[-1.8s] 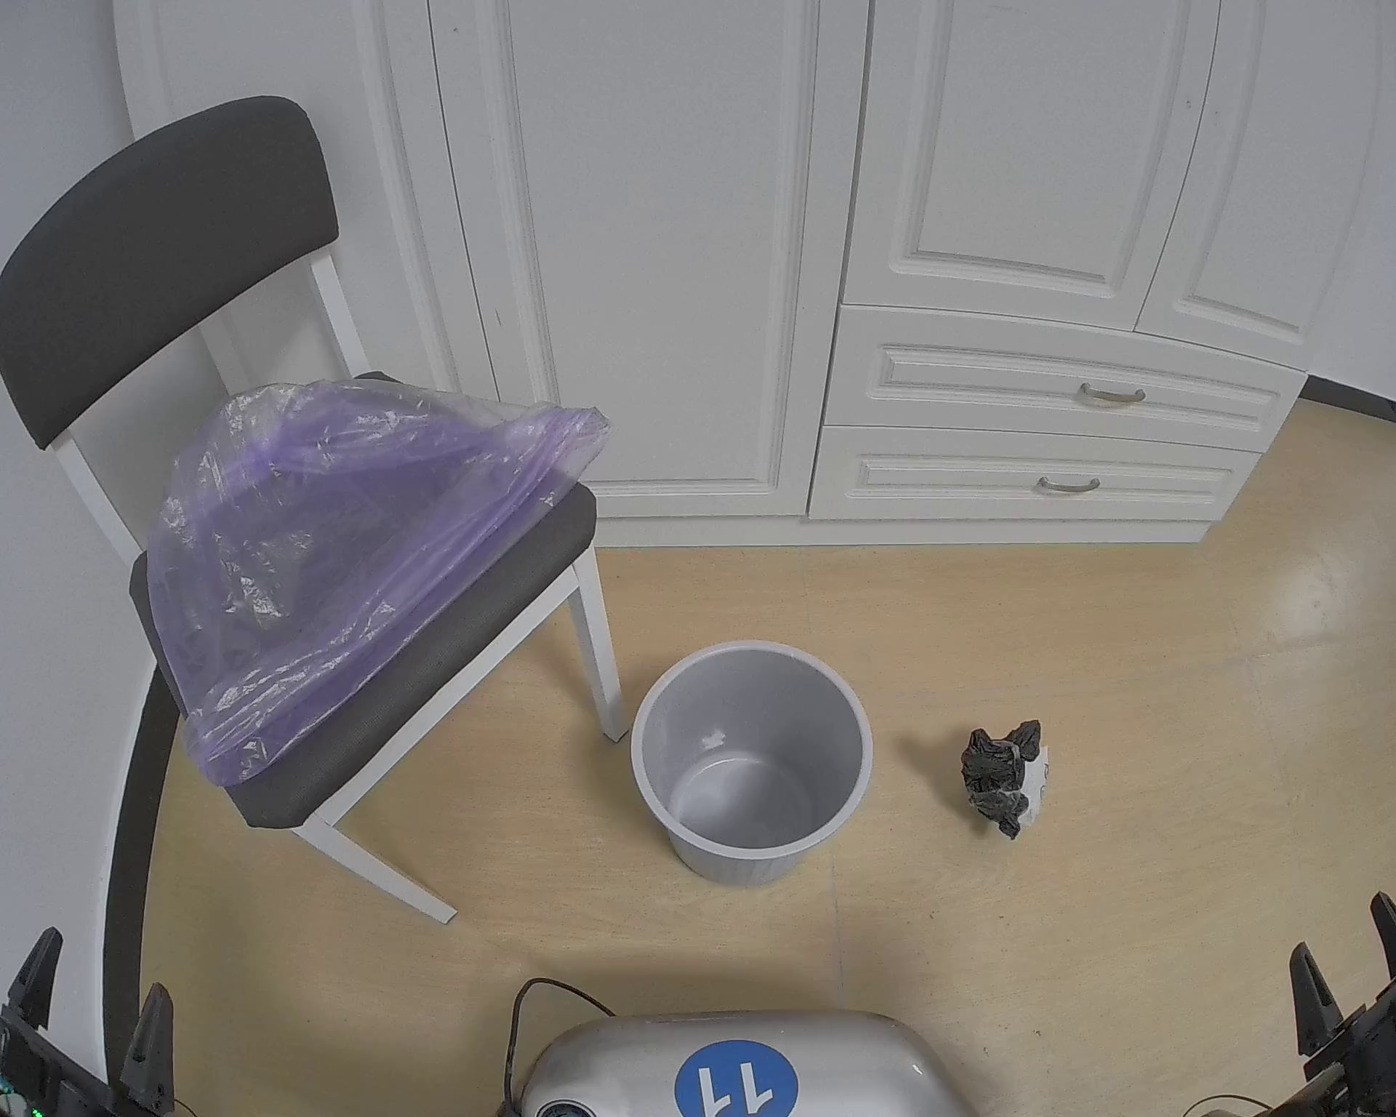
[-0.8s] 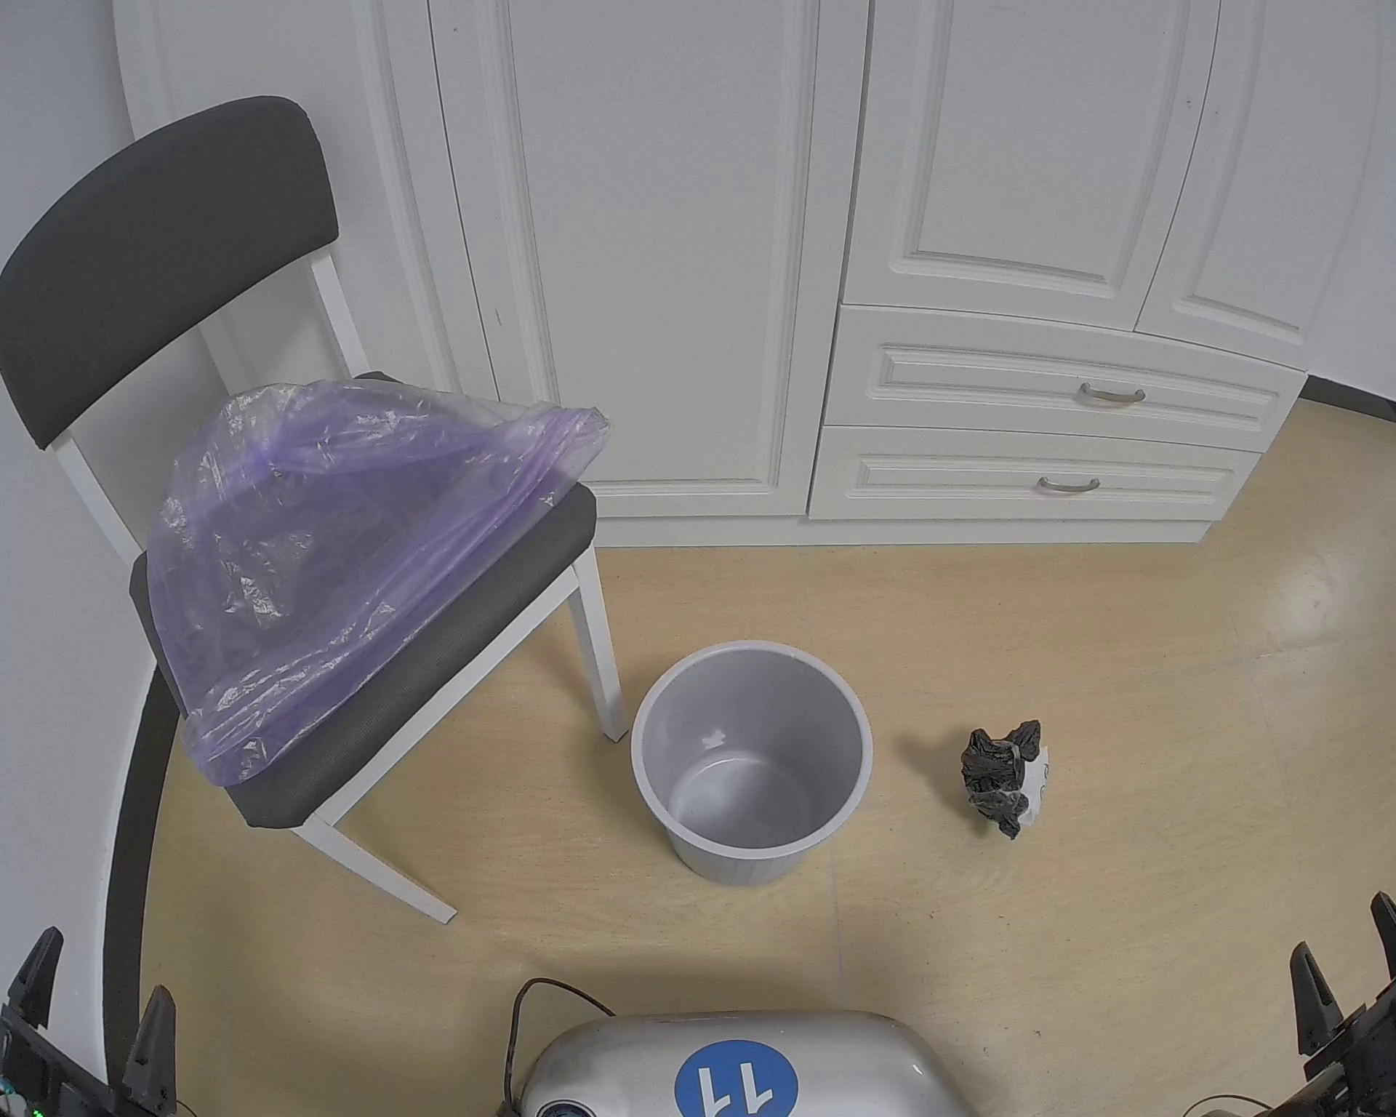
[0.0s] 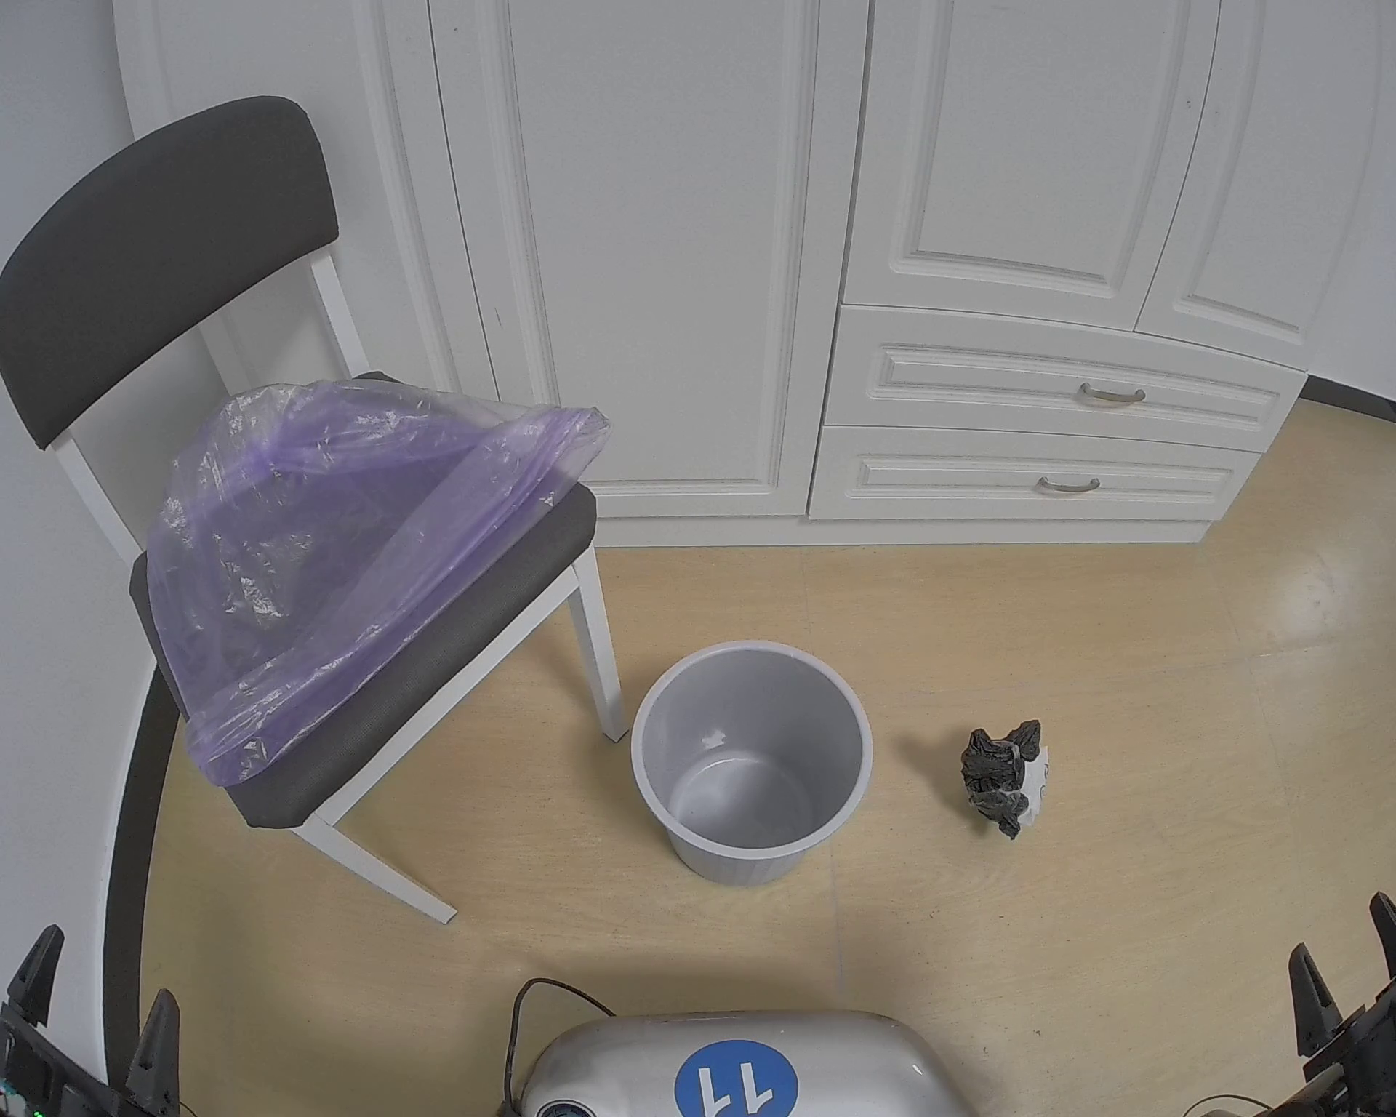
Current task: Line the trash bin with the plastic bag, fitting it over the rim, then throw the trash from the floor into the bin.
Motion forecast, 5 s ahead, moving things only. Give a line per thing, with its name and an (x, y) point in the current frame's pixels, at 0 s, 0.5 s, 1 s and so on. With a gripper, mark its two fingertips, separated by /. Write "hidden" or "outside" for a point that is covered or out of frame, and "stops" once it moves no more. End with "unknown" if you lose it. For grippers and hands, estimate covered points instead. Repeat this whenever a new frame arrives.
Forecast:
robot's left gripper: (63, 936)/(170, 996) (58, 937)/(156, 984) (4, 889)/(99, 962) outside/(95, 959) outside/(23, 909) outside/(80, 826) (21, 693)/(129, 746) (91, 712)/(212, 777) (118, 722)/(232, 781) (122, 710)/(230, 754) (128, 700)/(231, 736)
robot's right gripper: (1299, 950)/(1375, 901) (1303, 946)/(1377, 900) (1305, 944)/(1378, 897) (1301, 948)/(1376, 900) (1330, 923)/outside (1394, 748)/outside (1343, 577)/outside (1237, 613)/(1318, 615) (1202, 636)/(1290, 632) (1211, 626)/(1297, 624) (1221, 617)/(1305, 618)

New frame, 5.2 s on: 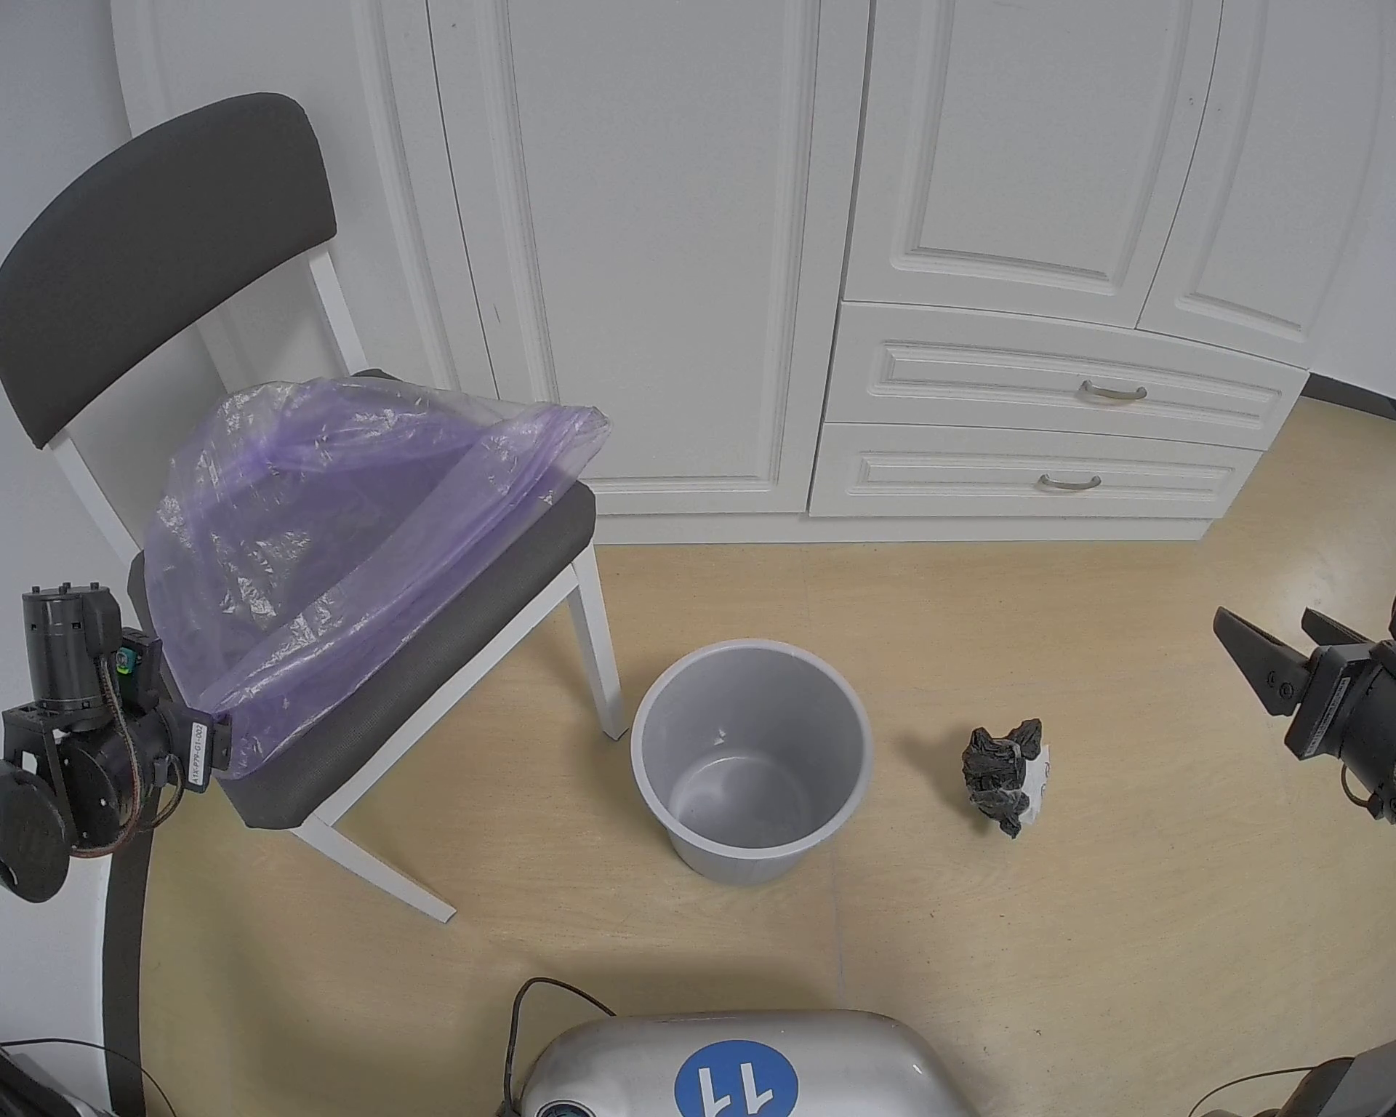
purple plastic bag: (340, 545) (340, 545) (339, 545) (337, 546) (350, 549) (364, 551) (393, 580) (425, 615) (449, 653) (454, 687) (506, 772)
robot's left gripper: (122, 692)/(224, 725) (124, 695)/(224, 727) (133, 709)/(229, 739) (174, 720)/(180, 721) (187, 681)/(193, 682) (235, 640)/(241, 643) (272, 607)/(279, 610) (312, 613)/(319, 618) (320, 636)/(328, 642) (314, 637)/(321, 644) (366, 721)/(373, 731)
robot's right gripper: (1223, 616)/(1306, 617) (1224, 615)/(1306, 616) (1225, 615)/(1307, 616) (1225, 616)/(1306, 615) (1218, 633)/(1301, 629) (1209, 653)/(1294, 645) (1208, 654)/(1294, 646) (1204, 668)/(1293, 648) (1199, 673)/(1287, 647) (1178, 624)/(1268, 602) (1124, 642)/(1221, 619)

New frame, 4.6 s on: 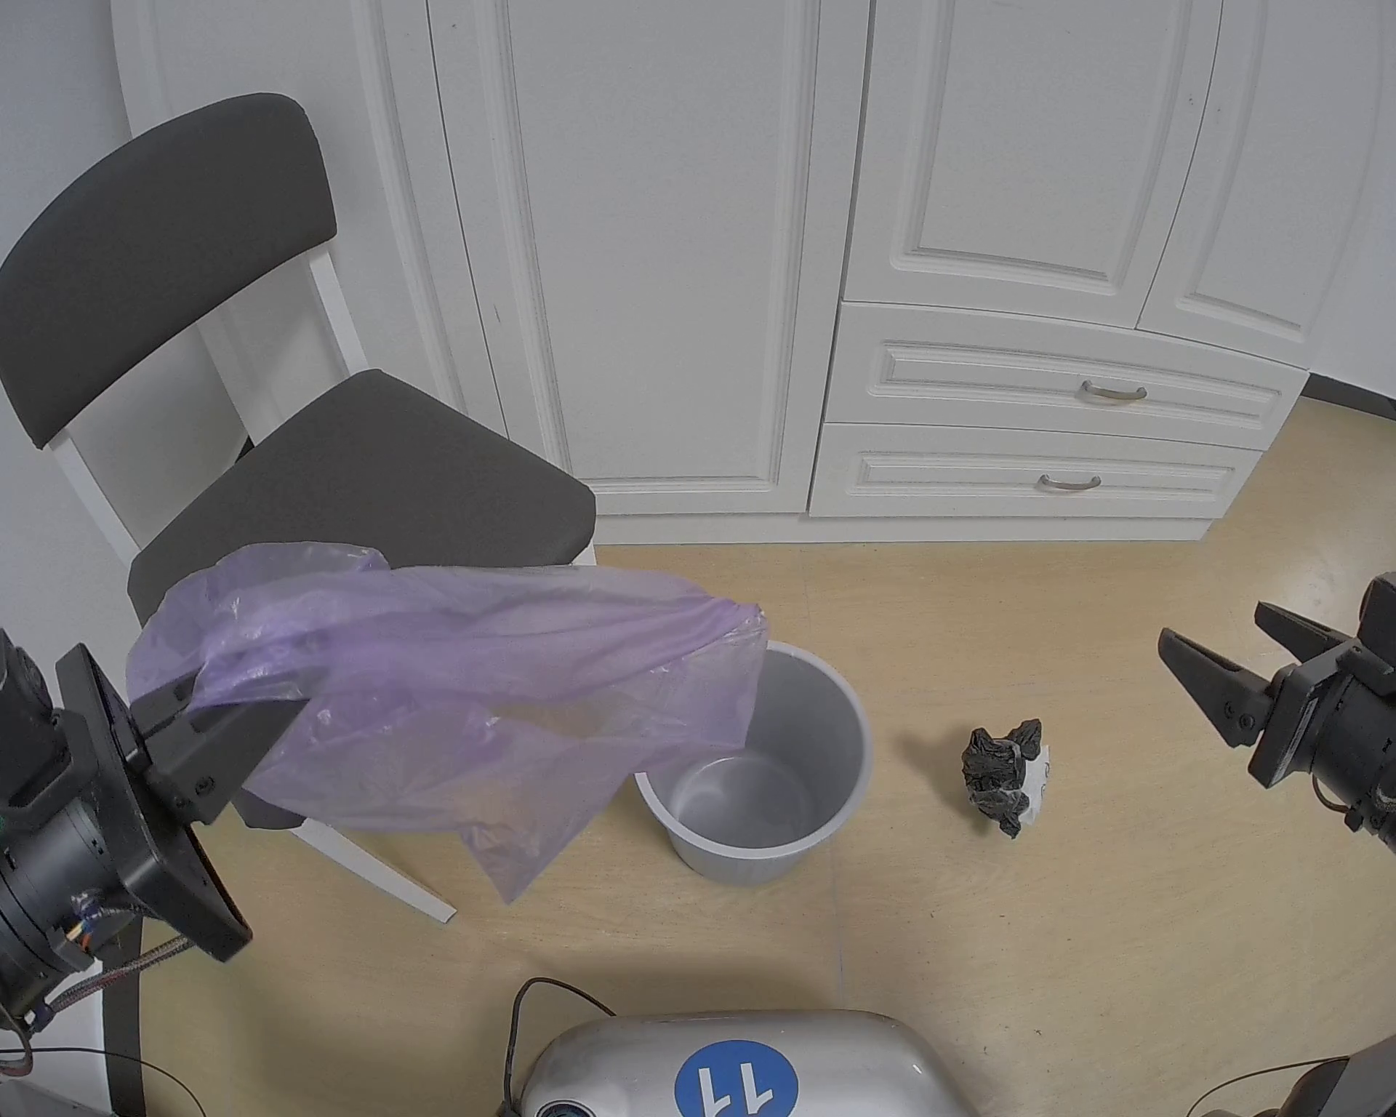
purple plastic bag: (454, 694) (519, 792) (585, 890) (573, 939) (557, 933) (551, 910) (535, 918) (525, 946) (515, 973) (491, 978) (477, 978)
robot's left gripper: (321, 648)/(328, 656) (373, 733)/(380, 744) (390, 780)/(397, 793) (389, 807)/(395, 822) (380, 763)/(386, 776) (347, 708)/(352, 721) (319, 863)/(320, 885) (305, 923)/(305, 946) (218, 871)/(215, 896) (193, 861)/(189, 886) (123, 818)/(115, 842)
robot's right gripper: (1168, 638)/(1259, 612) (1106, 632)/(1205, 611) (1013, 745)/(1123, 699) (934, 865)/(1044, 802) (921, 971)/(1023, 880) (912, 1004)/(1011, 904) (891, 983)/(993, 896) (906, 908)/(1011, 843) (888, 946)/(985, 881) (868, 968)/(959, 906) (867, 976)/(959, 913)

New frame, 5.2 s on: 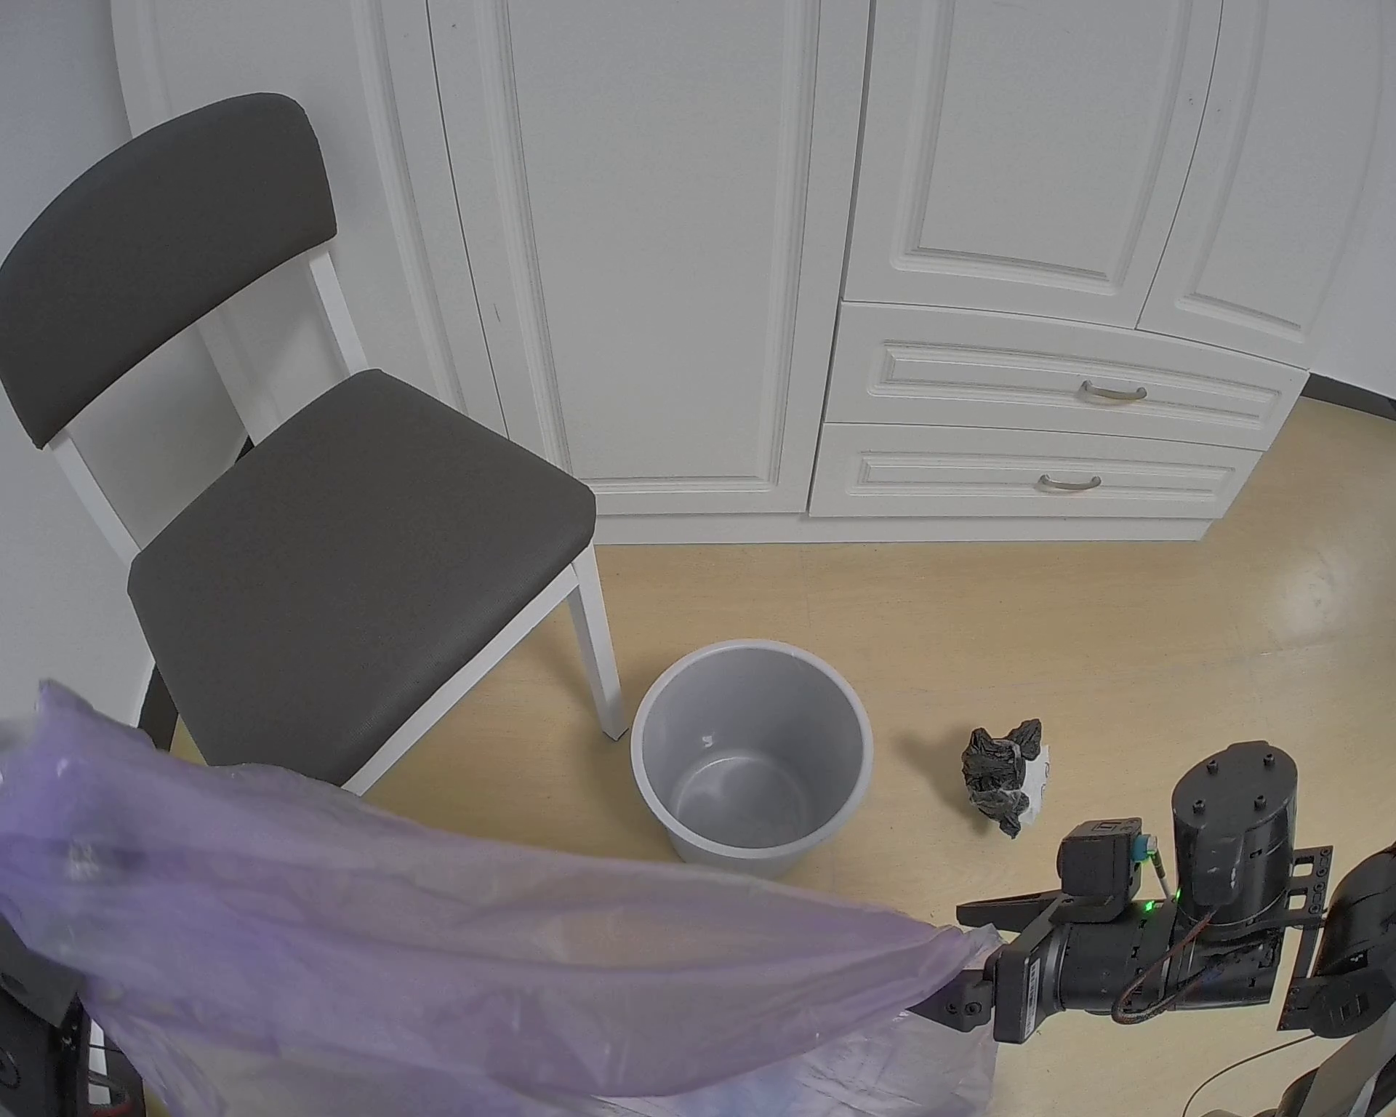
purple plastic bag: (471, 977) (535, 950) (625, 904) (723, 853) (794, 823) (825, 825) (849, 834) (846, 849) (846, 851) (843, 850) (836, 840)
robot's left gripper: (129, 828)/(122, 853) (213, 905)/(209, 929) (434, 906)/(437, 923) (510, 750)/(516, 758) (538, 674)/(547, 679) (581, 717)/(590, 721) (595, 780)/(603, 785) (588, 787)/(596, 792) (591, 789)/(599, 794) (598, 797)/(606, 801) (579, 788)/(587, 792)
robot's right gripper: (870, 977)/(960, 915) (919, 912)/(924, 909) (950, 851)/(955, 848) (1002, 780)/(1007, 777) (1048, 732)/(1054, 730) (1101, 714)/(1108, 711) (1109, 753)/(1115, 750) (1117, 763)/(1123, 759) (1119, 772)/(1125, 769) (1108, 785)/(1114, 782) (1106, 796)/(1112, 793)

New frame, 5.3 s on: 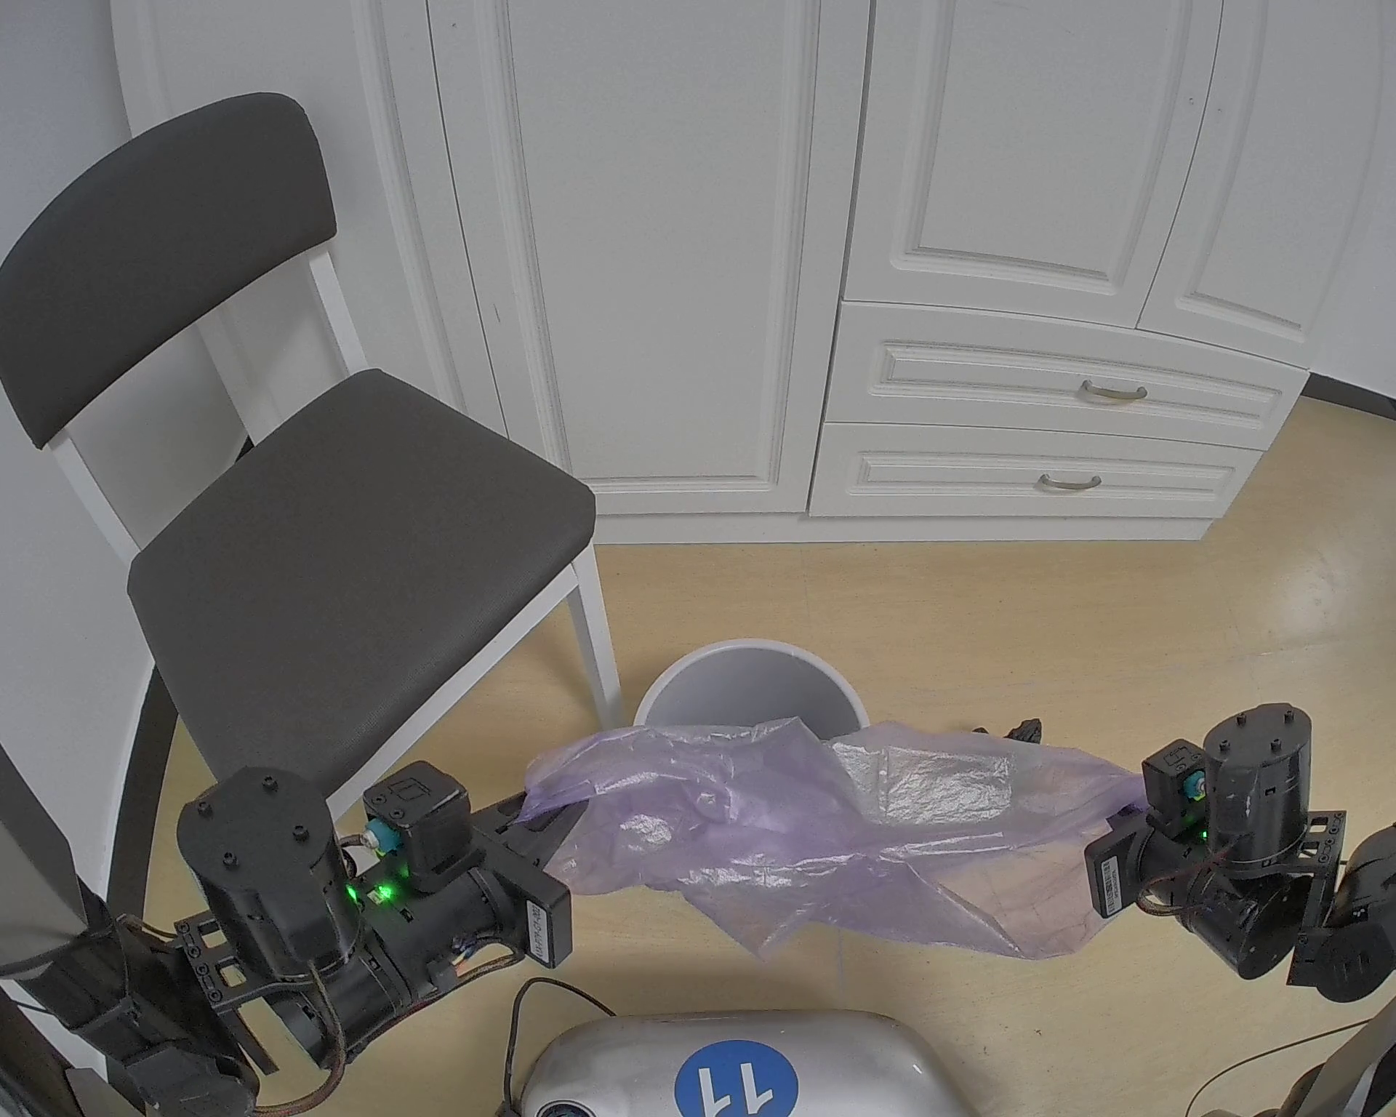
purple plastic bag: (831, 831) (823, 848) (816, 864) (826, 874) (834, 877) (836, 866) (828, 855) stops
robot's left gripper: (576, 792)/(584, 797) (570, 813)/(577, 818) (557, 834)/(563, 838) (549, 823)/(555, 828) (552, 829)/(558, 834) (548, 832)/(554, 837) (543, 827)/(549, 832) (547, 833)/(553, 838) (545, 832)/(551, 836) (541, 833)/(547, 838) (527, 826)/(533, 830)

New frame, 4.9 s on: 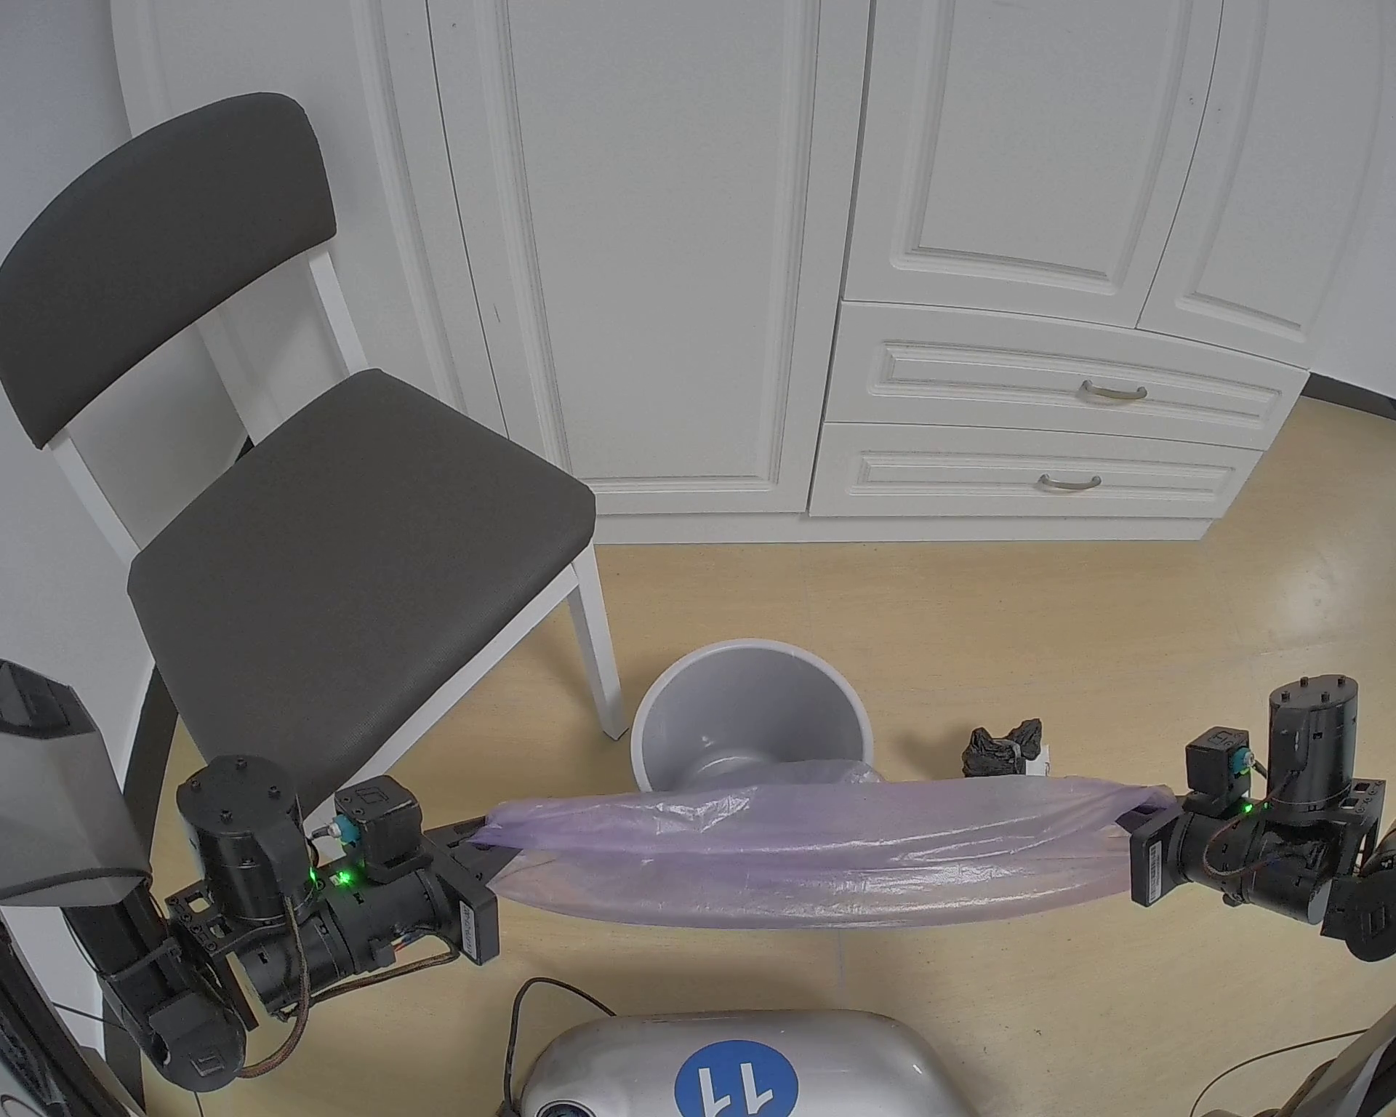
purple plastic bag: (820, 849) (820, 851) (831, 846) (860, 823) (837, 812) (805, 807) (779, 800) (757, 777) (755, 781) stops
robot's left gripper: (527, 825)/(533, 829) (529, 831)/(535, 835) (542, 817)/(548, 821) (646, 725)/(652, 730) (743, 702)/(749, 707) (686, 690)/(692, 693) (666, 667)/(672, 669) (632, 662)/(638, 664) (627, 672)/(633, 673) (607, 687)/(613, 688) (597, 679)/(602, 680)
robot's right gripper: (1117, 808)/(1122, 805) (1129, 815)/(1133, 812) (1119, 810)/(1124, 807) (1065, 721)/(1070, 717) (955, 731)/(960, 727) (870, 756)/(875, 753) (872, 763)/(876, 760) (858, 754)/(863, 752) (855, 760)/(860, 757) (853, 758)/(857, 756) (849, 771)/(854, 769)

